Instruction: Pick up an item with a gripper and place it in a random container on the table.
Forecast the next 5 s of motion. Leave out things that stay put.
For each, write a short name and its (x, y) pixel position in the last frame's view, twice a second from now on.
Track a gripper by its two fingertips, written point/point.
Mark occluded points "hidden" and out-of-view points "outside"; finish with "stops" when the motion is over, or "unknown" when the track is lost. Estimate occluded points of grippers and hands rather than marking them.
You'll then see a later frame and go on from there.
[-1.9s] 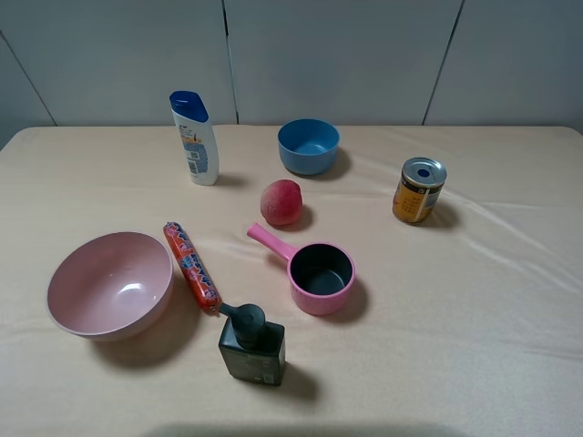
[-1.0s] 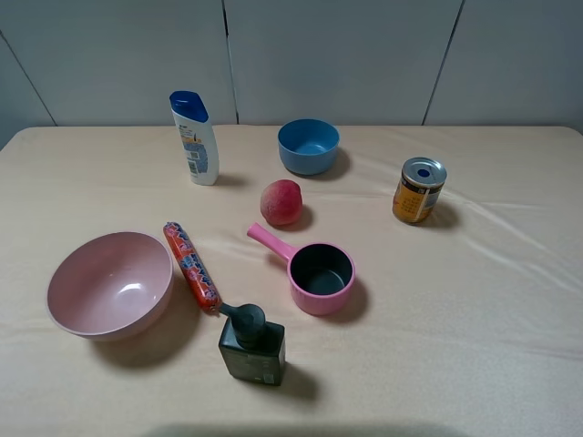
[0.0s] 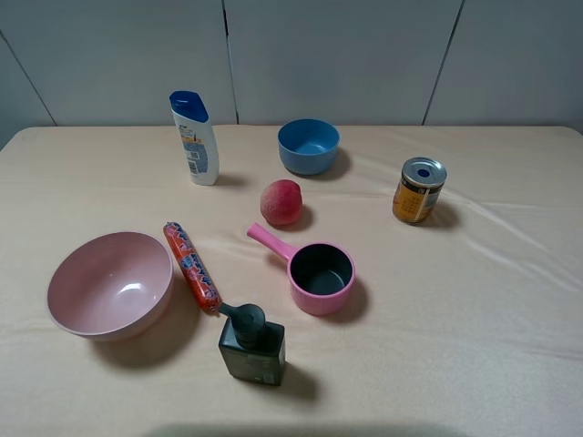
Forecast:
black robot gripper: outside outside (572, 130)/(581, 118) (507, 109)/(567, 86) (451, 123)/(514, 108) (409, 140)/(471, 130) (398, 162)/(455, 152) (400, 185)/(454, 170) (395, 198)/(448, 184) (394, 204)/(446, 190) (400, 200)/(448, 185)

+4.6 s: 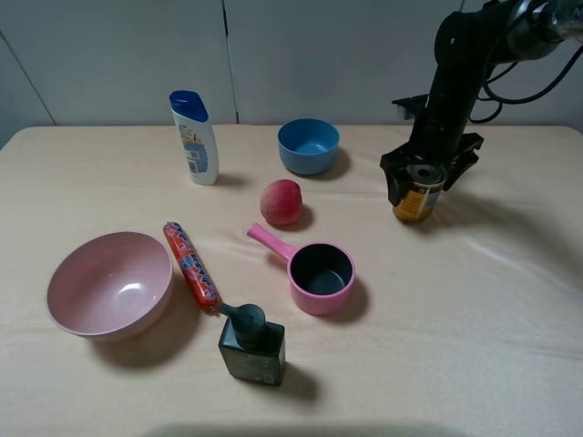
orange tin can: (419, 190) (424, 185) (430, 180) (433, 171) (407, 148) (372, 131) (343, 137) (317, 149) (321, 184) (326, 219) (328, 241)
black robot gripper: (394, 205)/(445, 190) (401, 199)/(449, 184) (407, 193)/(452, 178) (409, 185)/(455, 169) (382, 163)/(430, 147) (345, 149)/(395, 130) (314, 157)/(367, 136) (287, 170)/(343, 147) (292, 203)/(346, 181) (297, 236)/(349, 215) (300, 257)/(351, 236)

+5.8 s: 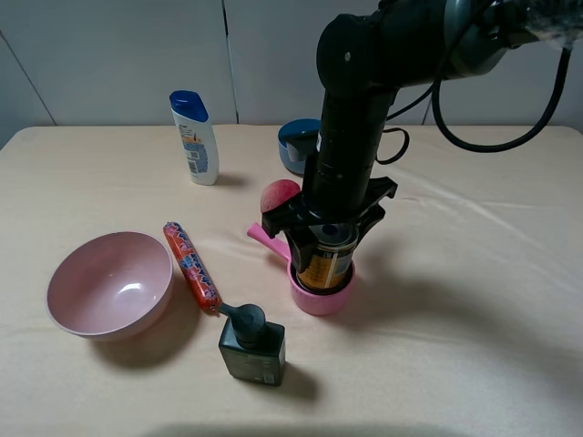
orange tin can: (327, 253) (323, 265) stops
black robot gripper: (300, 271)/(350, 249) (289, 275)/(353, 249) (294, 257)/(360, 229) (306, 224)/(375, 193) (333, 155)/(412, 120) (383, 143)/(458, 109) (461, 207)/(517, 175) (538, 270)/(576, 242) outside outside outside

